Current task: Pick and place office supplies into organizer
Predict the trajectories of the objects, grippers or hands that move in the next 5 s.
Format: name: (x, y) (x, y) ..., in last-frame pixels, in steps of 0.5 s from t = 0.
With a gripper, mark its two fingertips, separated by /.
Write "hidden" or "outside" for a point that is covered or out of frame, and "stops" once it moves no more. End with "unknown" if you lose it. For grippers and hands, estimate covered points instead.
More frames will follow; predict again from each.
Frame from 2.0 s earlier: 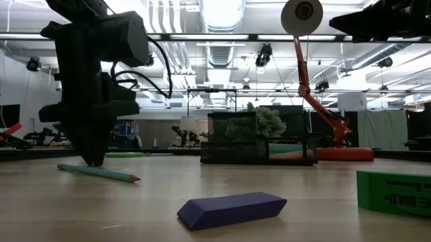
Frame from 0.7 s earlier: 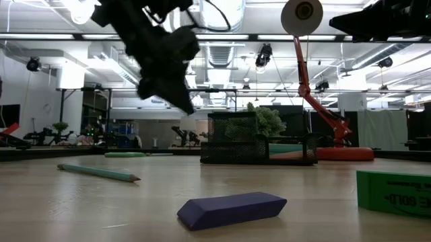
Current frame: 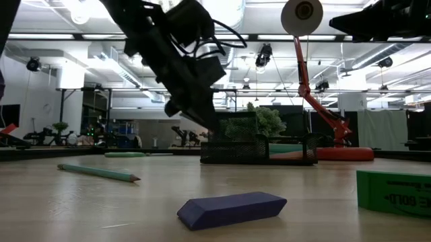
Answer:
robot's left gripper: (218, 129)/(218, 129) (222, 135)/(222, 135) (222, 134)/(223, 134) (223, 133)/(225, 133) (235, 104)/(236, 103) (220, 74)/(220, 72) (167, 57)/(167, 56) (143, 68)/(142, 68) (136, 70)/(136, 69) (126, 68)/(126, 68) (123, 73)/(123, 72)
robot's right gripper: (331, 23)/(329, 24) (331, 23)/(329, 24) (331, 23)/(329, 24) (331, 23)/(329, 24) (331, 21)/(329, 22) (334, 10)/(329, 14) (333, 8)/(329, 11) (316, 26)/(312, 32) (306, 16)/(303, 24) (357, 26)/(352, 35) (430, 88)/(408, 93)

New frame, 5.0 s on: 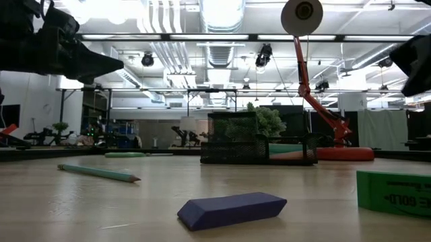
robot's left gripper: (123, 73)/(123, 72) (123, 80)/(123, 79) (123, 90)/(122, 89) (123, 91)/(122, 91) (123, 91)/(122, 91) (123, 91)/(122, 91) (123, 91)/(122, 91) (123, 91)/(122, 91) (123, 92)/(122, 91) (124, 87)/(124, 87) (126, 81)/(125, 81)
robot's right gripper: (430, 88)/(408, 93) outside/(428, 94) outside/(426, 147) outside/(427, 174) outside/(428, 179) outside outside outside (363, 145)/(363, 145) (263, 110)/(263, 110) (244, 107)/(244, 107)

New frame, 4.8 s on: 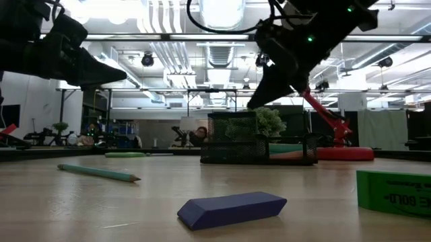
robot's left gripper: (126, 80)/(125, 79) (126, 86)/(125, 85) (126, 87)/(126, 87) (126, 87)/(126, 86) (126, 87)/(126, 86) (126, 87)/(126, 87) (126, 87)/(126, 87) (127, 83)/(127, 83) (127, 83)/(127, 83) (127, 83)/(127, 83) (128, 91)/(127, 91)
robot's right gripper: (249, 108)/(249, 108) (235, 128)/(235, 128) (228, 133)/(228, 133) (226, 132)/(228, 131) (223, 130)/(227, 130) (222, 121)/(227, 124) (267, 102)/(270, 107) (285, 94)/(286, 99) (303, 82)/(309, 92) (352, 85)/(360, 105) (370, 110)/(368, 120)

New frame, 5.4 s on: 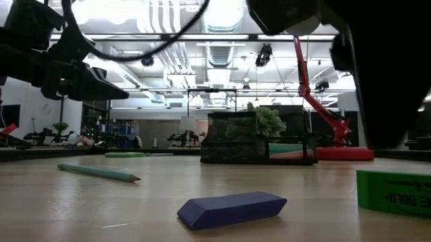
green eraser box: (396, 194) (396, 194) (396, 194) (399, 194) (323, 169) (255, 131) (223, 111) (228, 126) (225, 129) stops
robot's left gripper: (128, 94)/(127, 95) (128, 92)/(127, 92) (128, 92)/(127, 92) (128, 92)/(127, 92) (127, 91)/(126, 91) (127, 86)/(127, 86) (130, 72)/(129, 72) (131, 63)/(130, 63) stops
robot's right gripper: (382, 142)/(377, 144) (393, 175)/(384, 172) (406, 198)/(398, 191) (429, 200)/(427, 199) (338, 177)/(338, 177) (239, 117)/(239, 117) (222, 110)/(222, 110) (230, 130)/(230, 129) (224, 131)/(224, 131) stops

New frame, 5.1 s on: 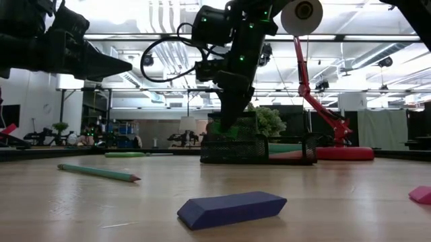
green eraser box: (224, 129) (226, 129) (228, 130) (234, 140) (232, 152) stops
robot's left gripper: (131, 66)/(131, 66) (131, 67)/(131, 66) (131, 67)/(131, 66) (131, 67)/(131, 66) (131, 67)/(131, 66) (131, 69)/(130, 69) (131, 70)/(130, 69) (131, 71)/(130, 70) (128, 79)/(127, 79) stops
robot's right gripper: (224, 132)/(225, 131) (227, 133)/(231, 132) (227, 132)/(233, 129) (235, 136)/(240, 130) (228, 129)/(235, 124) (220, 100)/(219, 103) (328, 85)/(314, 98) (421, 119)/(385, 129) outside outside outside

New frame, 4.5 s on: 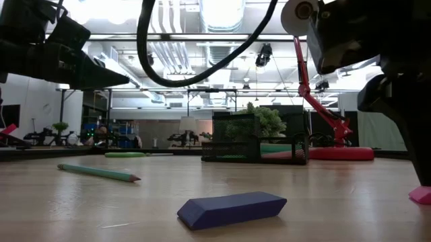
pink eraser: (423, 195) (419, 194) (418, 194) (386, 188) (319, 166) (249, 133) (226, 120) (227, 122) stops
robot's right gripper: outside outside outside (401, 186)/(395, 185) (314, 165)/(312, 165) (237, 125)/(237, 124) (225, 119)/(225, 118) (227, 121)/(227, 120) stops

